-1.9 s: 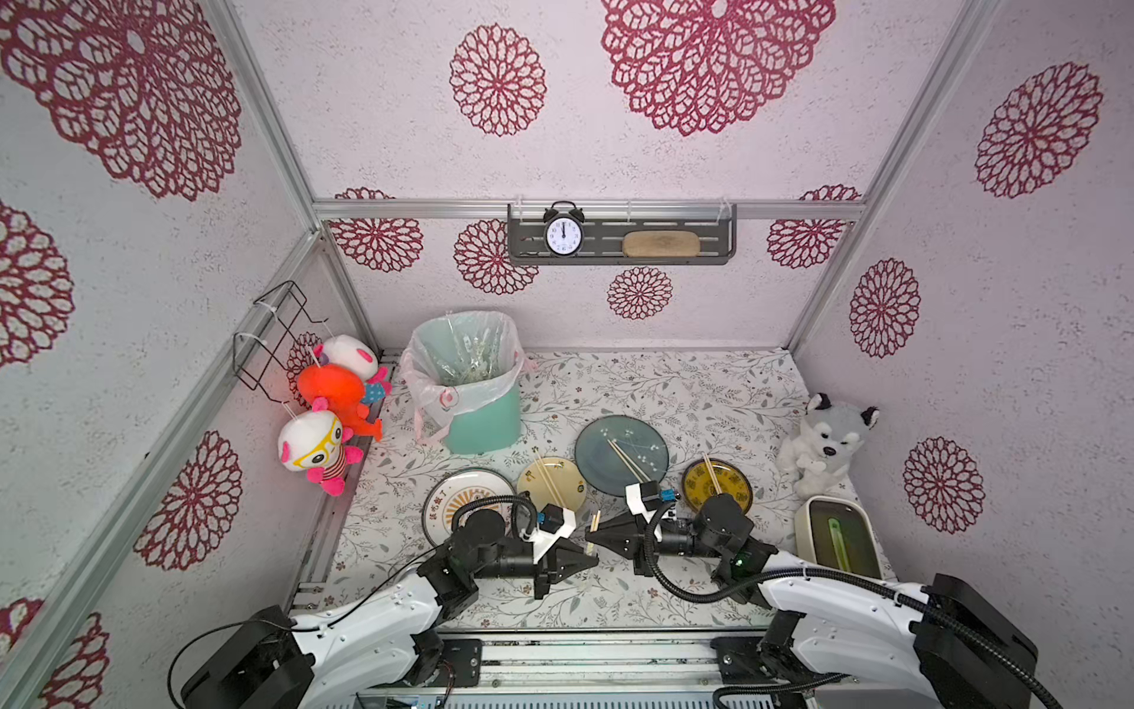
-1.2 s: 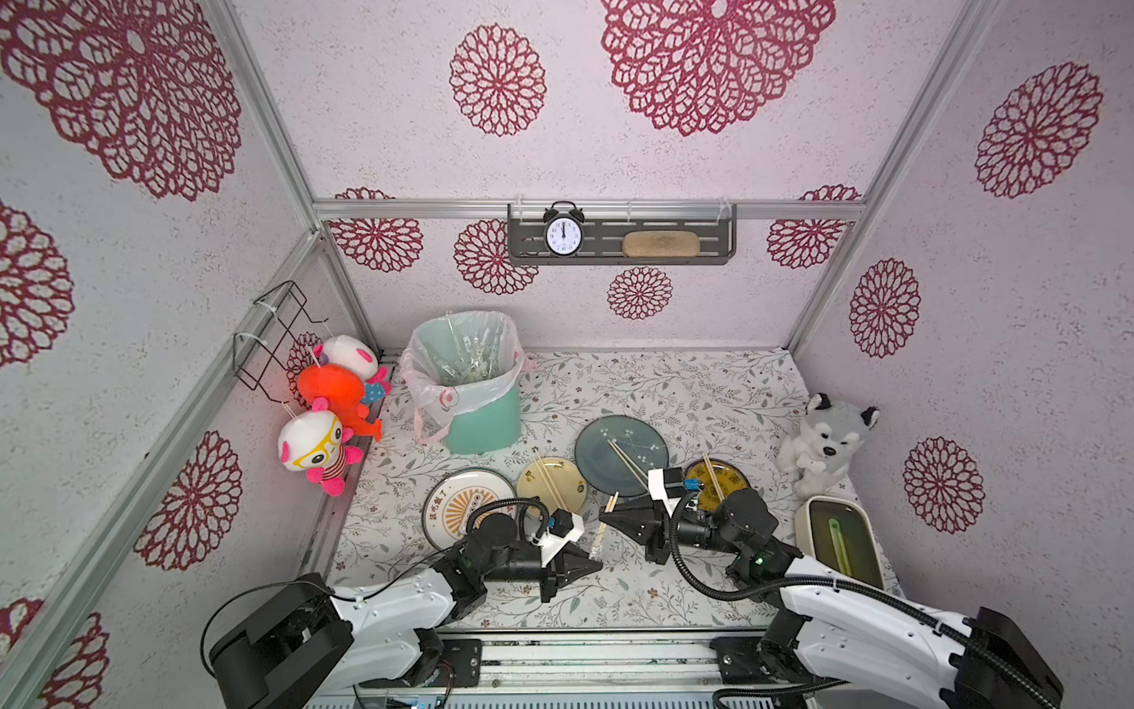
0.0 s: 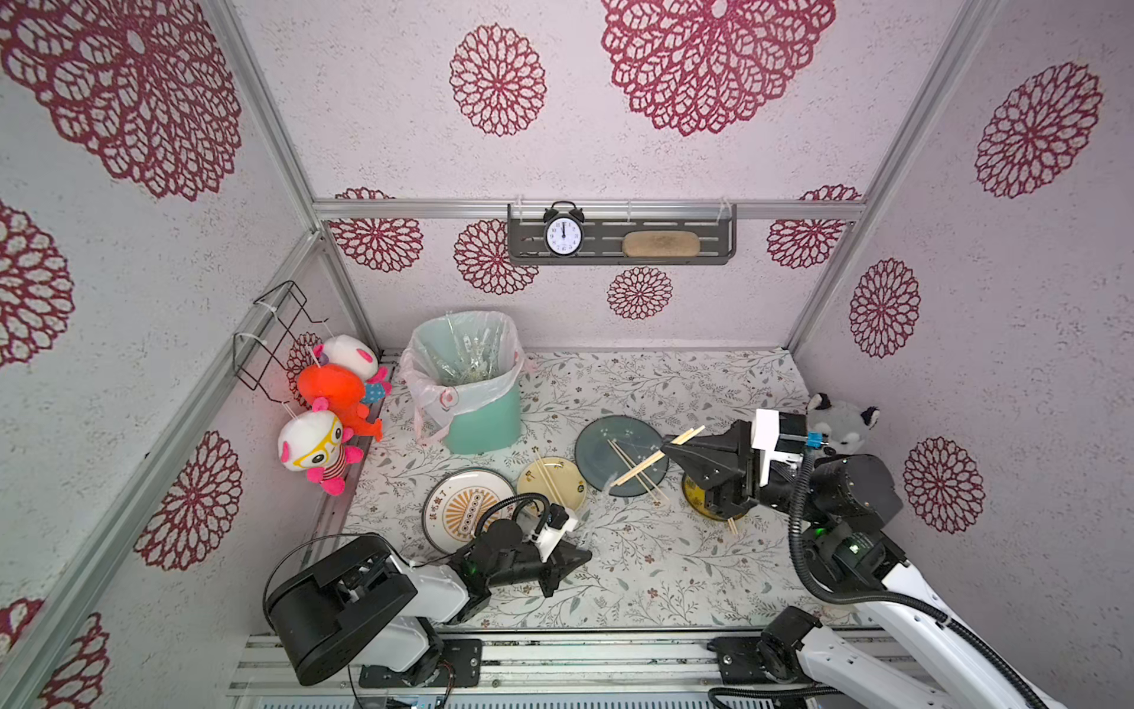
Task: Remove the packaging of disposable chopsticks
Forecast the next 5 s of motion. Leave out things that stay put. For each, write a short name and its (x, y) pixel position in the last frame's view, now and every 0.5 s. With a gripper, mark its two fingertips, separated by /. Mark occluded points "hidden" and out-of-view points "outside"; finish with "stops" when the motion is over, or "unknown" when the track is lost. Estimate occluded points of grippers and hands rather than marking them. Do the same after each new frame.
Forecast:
wooden chopsticks: (657, 457) (620, 468) (549, 501) hidden hidden (490, 513) (519, 503) hidden hidden hidden (487, 509)
clear plastic wrapper: (592, 509) (508, 430) (440, 370) (422, 355) (413, 356) (416, 362) hidden (384, 347) (386, 346) (385, 359) (402, 378)
robot's left gripper: (589, 556)/(590, 556) (527, 449)/(527, 449) (465, 415)/(466, 415) (462, 413)/(462, 413) (457, 419)/(458, 419) (451, 400)/(451, 400) (451, 391)/(452, 391) (433, 406)/(434, 405) (435, 417)/(436, 416) (445, 428)/(446, 428) (452, 440)/(453, 440)
robot's right gripper: (662, 443)/(662, 441) (616, 417)/(617, 416) (520, 478)/(521, 477) (497, 501)/(499, 500) (474, 516)/(475, 514) (501, 502)/(502, 500) (508, 504)/(509, 502) (471, 513)/(472, 511) (462, 500)/(463, 498) (491, 469)/(492, 468) (464, 477)/(466, 476)

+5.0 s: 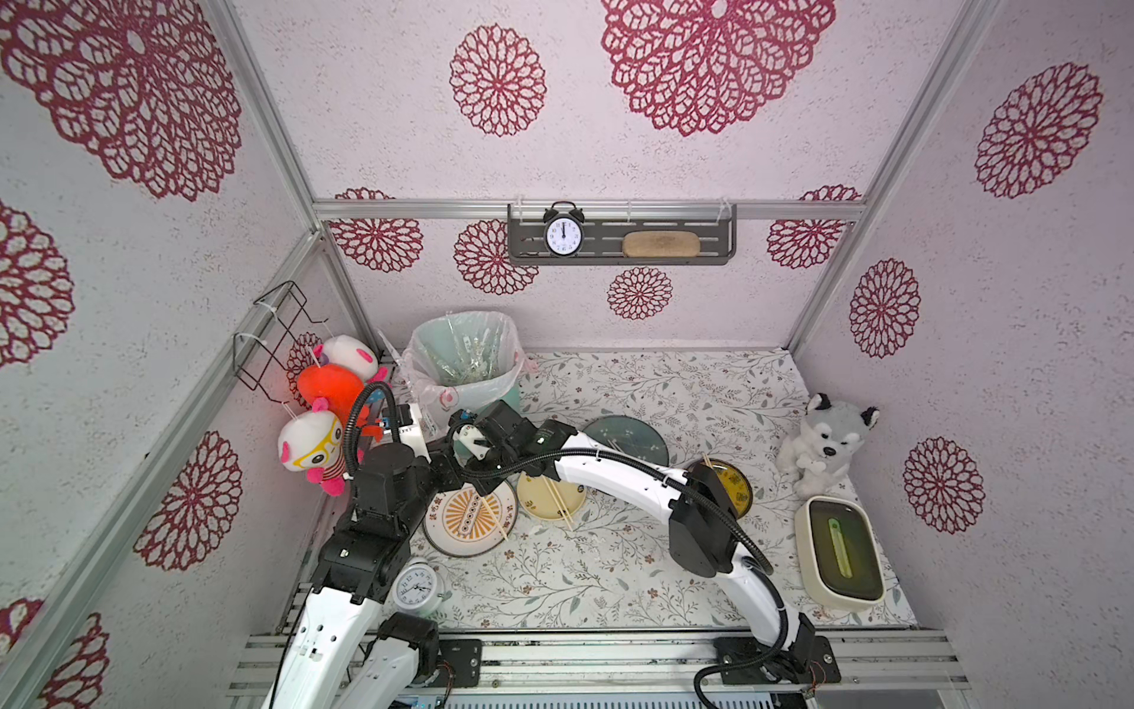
wooden chopsticks: (487, 509) (485, 525) (480, 530) (483, 530) (481, 517) (478, 514) (480, 517) (482, 521) (482, 526) stops
clear plastic wrapper: (402, 378) (406, 408) hidden hidden hidden hidden hidden hidden hidden hidden hidden
robot's left gripper: (452, 440)/(453, 440) (458, 456)/(458, 456) (470, 466)/(471, 466) (474, 473)/(475, 473) stops
robot's right gripper: (464, 477)/(466, 476) (465, 486)/(466, 486) (468, 491)/(469, 491) (478, 489)/(479, 490) (484, 471)/(485, 472) (489, 466)/(490, 466) (492, 476)/(493, 476) (493, 480)/(494, 480) (491, 484)/(491, 485) stops

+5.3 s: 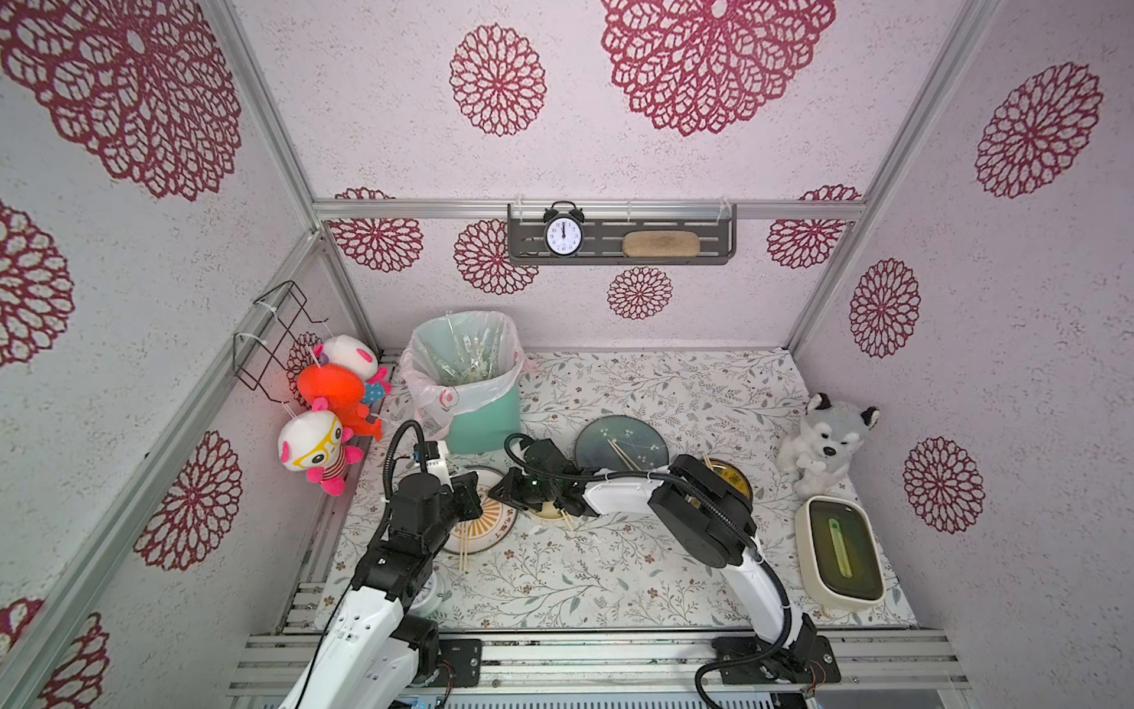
robot's left gripper: (475, 476)/(476, 476) (475, 474)/(475, 474) (461, 359)/(461, 358) (477, 347)/(478, 346) (503, 329)/(503, 329) (498, 348)/(506, 344) (439, 336)/(483, 319) (473, 333)/(515, 332) (400, 446)/(455, 440) (379, 465)/(425, 451) (387, 434)/(430, 423)
robot's right gripper: (490, 490)/(494, 493) (491, 484)/(497, 486) (515, 478)/(531, 475) (584, 481)/(604, 477) (607, 488)/(628, 485) (610, 489)/(631, 487) (610, 489)/(631, 486) (615, 489)/(639, 486) (727, 421)/(780, 435) (740, 469)/(787, 477) (746, 444)/(793, 455)

